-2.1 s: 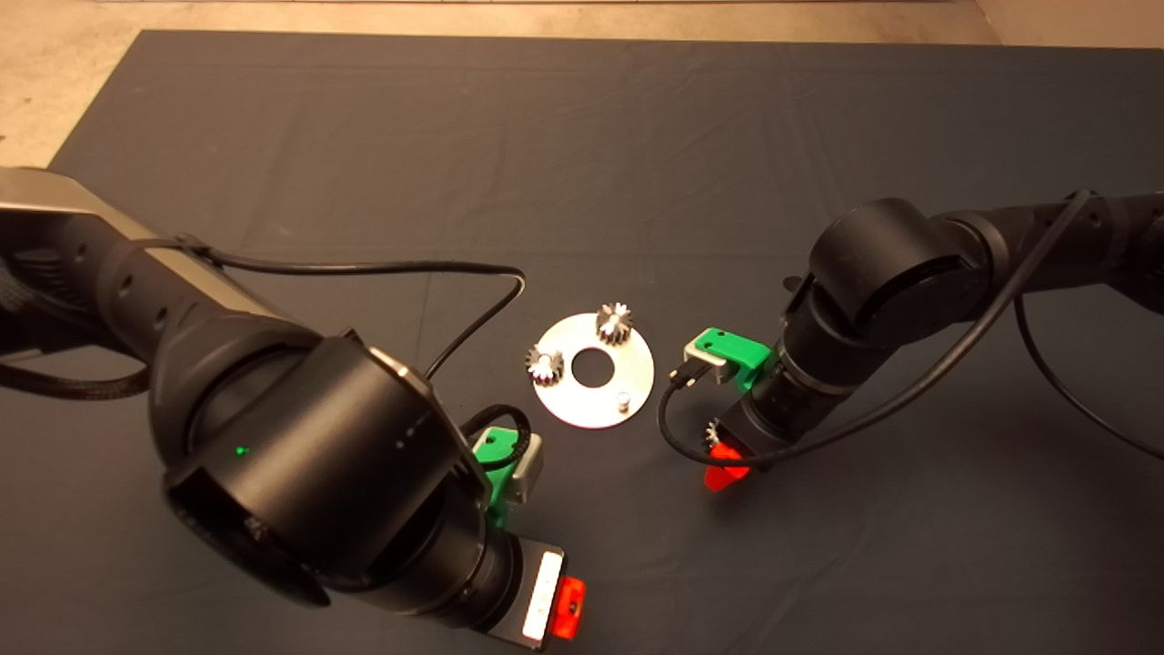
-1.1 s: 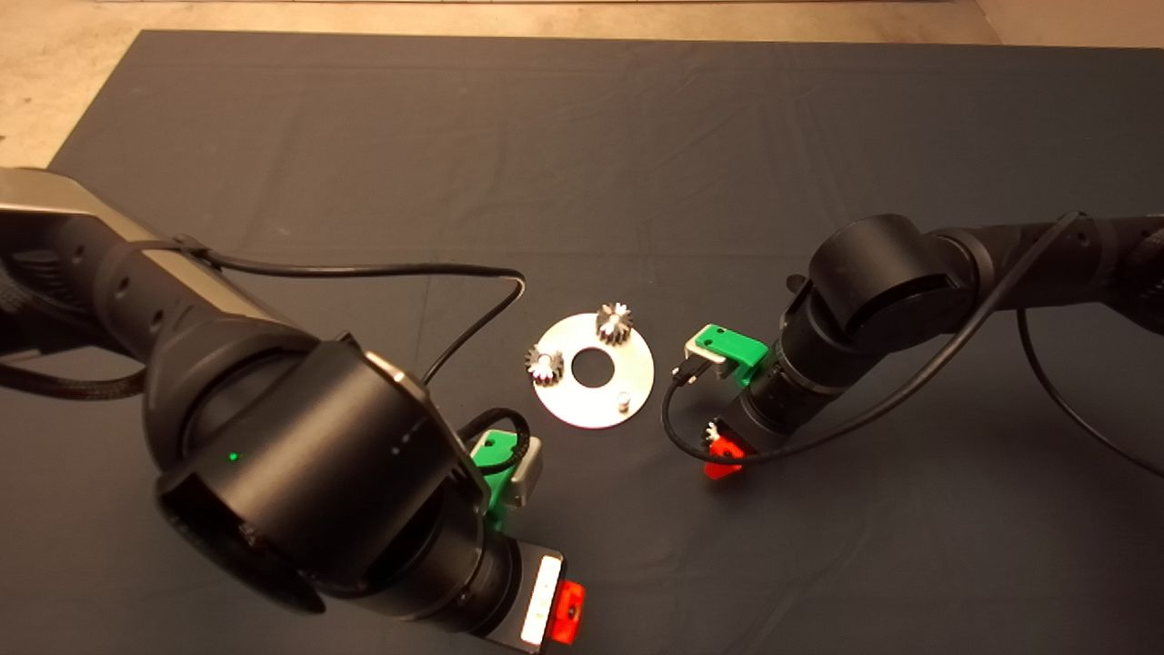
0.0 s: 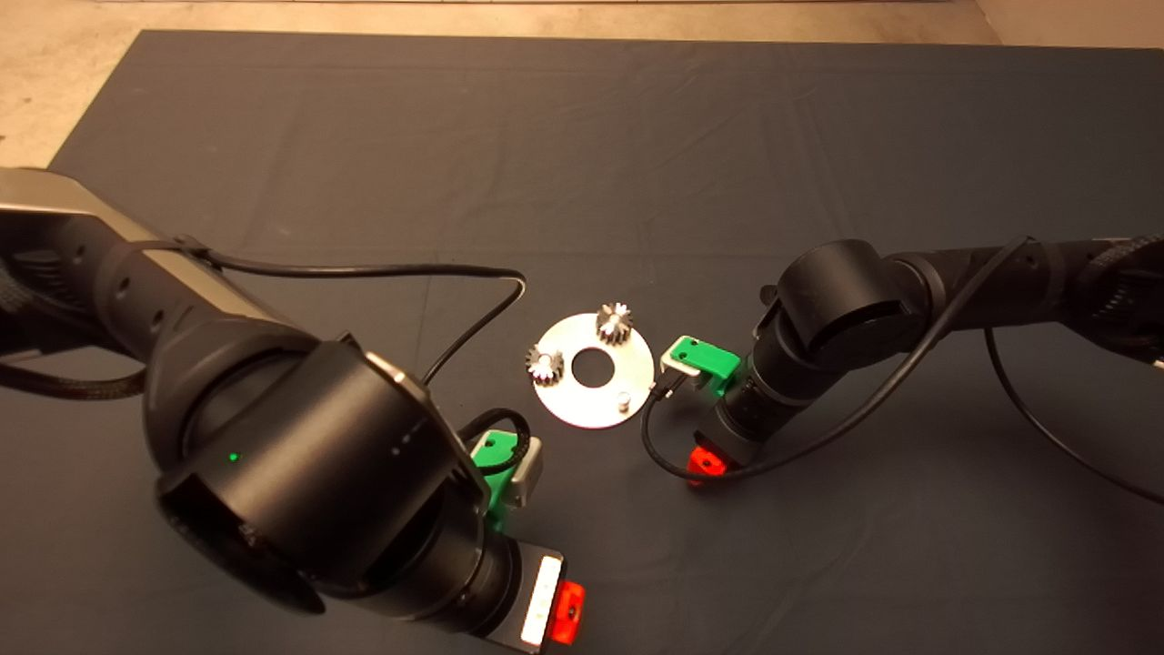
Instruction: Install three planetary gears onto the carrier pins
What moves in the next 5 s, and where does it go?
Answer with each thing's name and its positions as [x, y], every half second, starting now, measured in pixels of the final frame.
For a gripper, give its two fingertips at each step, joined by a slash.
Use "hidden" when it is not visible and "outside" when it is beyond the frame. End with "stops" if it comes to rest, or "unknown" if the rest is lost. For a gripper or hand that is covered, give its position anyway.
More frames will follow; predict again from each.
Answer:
robot's right gripper: [694, 474]/[741, 416] [696, 459]/[737, 408] [700, 454]/[734, 410] [702, 458]/[732, 420] [706, 459]/[731, 427] [708, 458]/[728, 431] [710, 457]/[728, 432] [711, 460]/[728, 436] [710, 467]/[727, 443] [710, 466]/[728, 443] [709, 444]/[727, 421]

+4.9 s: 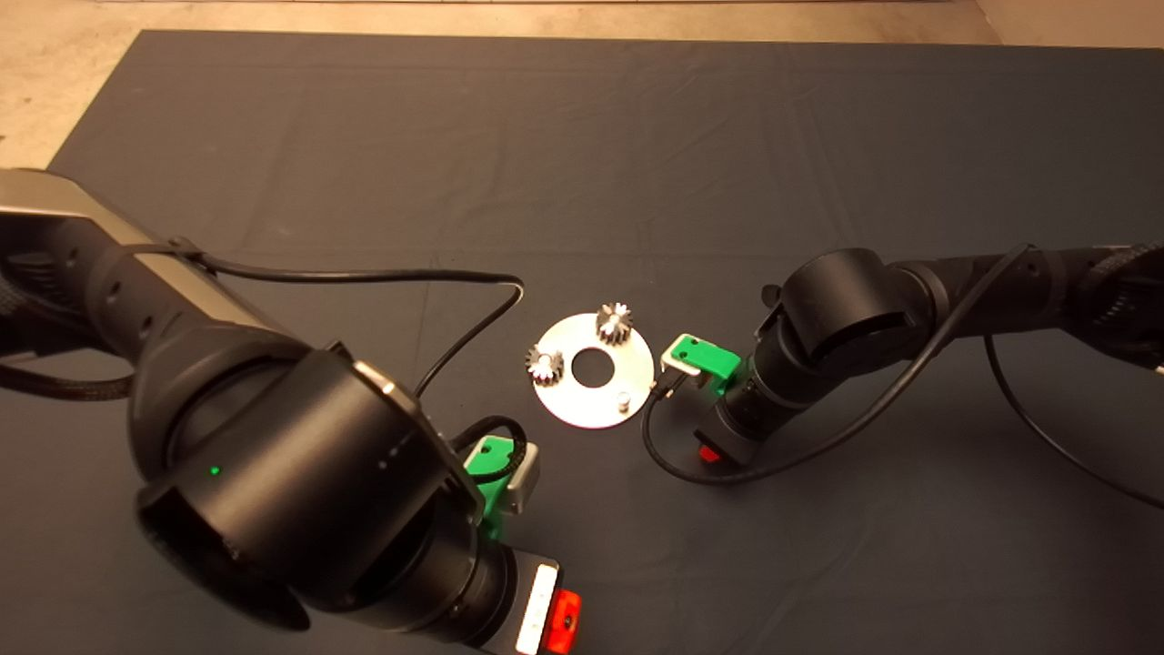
small silver gear: hidden hidden hidden hidden [653, 415] [635, 401] [625, 396] stops
robot's right gripper: [709, 450]/[727, 428] [709, 436]/[727, 414] [695, 423]/[712, 402] [668, 426]/[687, 404] [639, 423]/[660, 403] [621, 407]/[642, 389] [609, 402]/[631, 384] stops

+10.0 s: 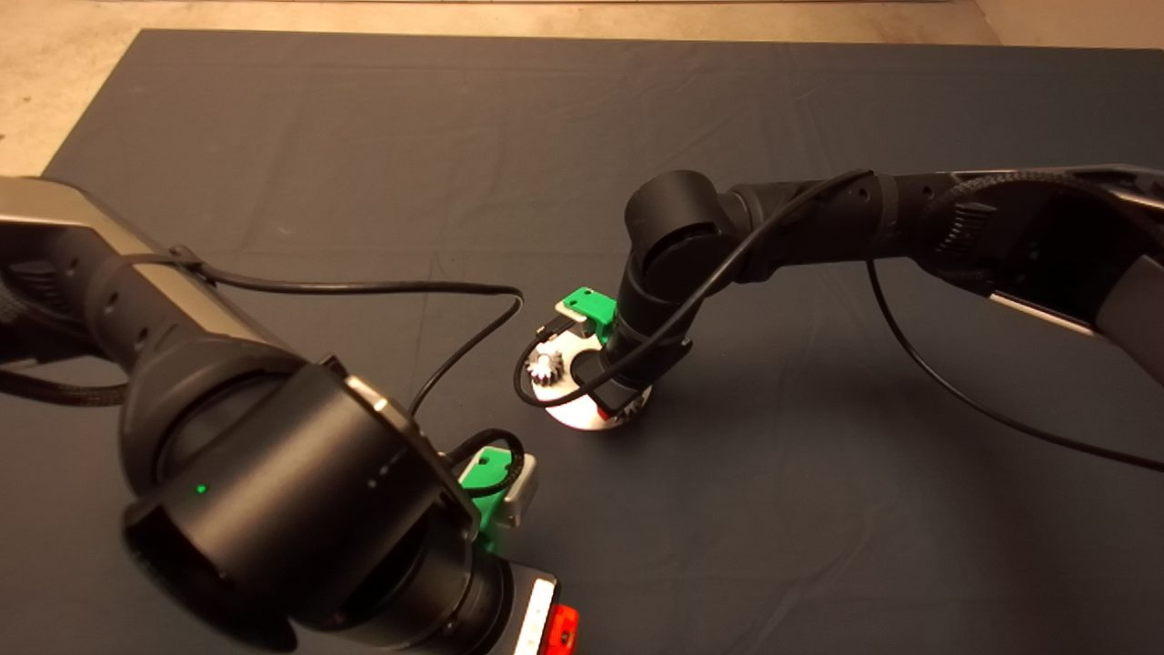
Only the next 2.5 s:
robot's right gripper: [609, 413]/[631, 395] [607, 416]/[631, 396] [607, 425]/[637, 398] [635, 429]/[668, 400] [792, 479]/[838, 450] [960, 568]/[1026, 537]

